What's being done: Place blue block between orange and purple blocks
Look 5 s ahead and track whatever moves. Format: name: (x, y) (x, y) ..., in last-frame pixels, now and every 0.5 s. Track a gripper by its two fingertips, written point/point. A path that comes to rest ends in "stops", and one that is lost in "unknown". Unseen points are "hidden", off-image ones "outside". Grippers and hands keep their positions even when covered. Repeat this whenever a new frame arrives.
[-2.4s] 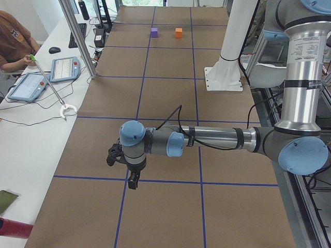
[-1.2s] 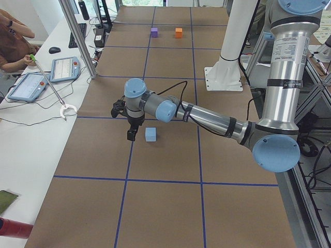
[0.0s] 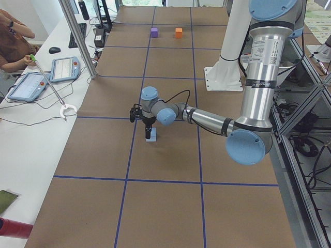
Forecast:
light blue block: (151, 134) (151, 134) (151, 112) (151, 88) (153, 79) (157, 76) (160, 74) (160, 74) (160, 74) (160, 74) hidden
robot's left gripper: (148, 138)/(149, 127) (152, 141)/(154, 130) (152, 128)/(153, 121) (152, 94)/(152, 89) (157, 75)/(157, 70) (160, 77)/(160, 73) (161, 77)/(162, 72) (158, 74)/(158, 66) (147, 75)/(148, 66) (143, 94)/(146, 83) (140, 110)/(142, 99)
robot's right gripper: (163, 4)/(164, 1) (163, 4)/(164, 1) (162, 3)/(163, 1) (162, 3)/(163, 0) (160, 2)/outside outside outside (147, 1)/outside (152, 22)/(155, 18) (156, 48)/(158, 42) (158, 67)/(160, 60)

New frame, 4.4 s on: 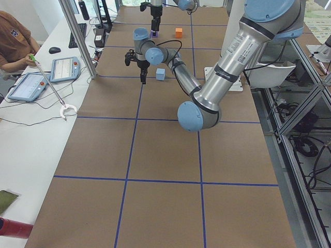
light blue block: (160, 74) hidden hidden hidden hidden hidden (161, 38) (163, 31) (166, 24) (166, 23) (166, 27)
robot's left gripper: (144, 87)/(146, 77) (141, 106)/(144, 95) (137, 117)/(138, 106) (135, 120)/(136, 109) (135, 120)/(136, 109) (136, 124)/(138, 113) (134, 133)/(139, 122) (133, 135)/(139, 124) (132, 142)/(138, 130) (132, 161)/(140, 147) (133, 170)/(142, 155)
robot's right gripper: (155, 41)/(158, 35) (156, 63)/(159, 56) (159, 73)/(161, 66) (158, 77)/(159, 71) (160, 77)/(161, 72) (160, 60)/(161, 56) (157, 29)/(157, 25) (163, 18)/(162, 15) (166, 22)/(165, 19) (164, 26)/(163, 23) (164, 32)/(164, 28)

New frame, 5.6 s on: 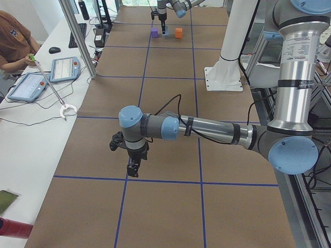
robot's left gripper: (136, 176)/(145, 160) (136, 176)/(145, 161) (136, 177)/(144, 161) (141, 184)/(149, 167) (143, 187)/(150, 170) (144, 189)/(151, 171) (144, 189)/(151, 171) (143, 188)/(151, 171) (143, 189)/(151, 171) (143, 190)/(150, 172) (143, 184)/(149, 166)
robot's right gripper: (164, 34)/(163, 30) (164, 34)/(164, 31) (164, 34)/(164, 29) (160, 25)/(160, 21) (156, 11)/(156, 8) (158, 3)/outside (164, 2)/outside (167, 1)/outside stops

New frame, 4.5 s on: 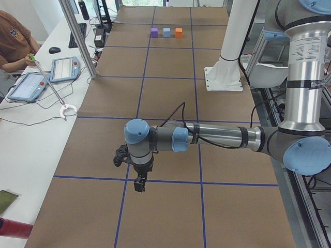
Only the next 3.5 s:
robot's left gripper: (143, 190)/(150, 172) (143, 184)/(149, 166) (143, 183)/(150, 165) (143, 183)/(150, 165) (143, 183)/(149, 165) (141, 182)/(148, 164) stops

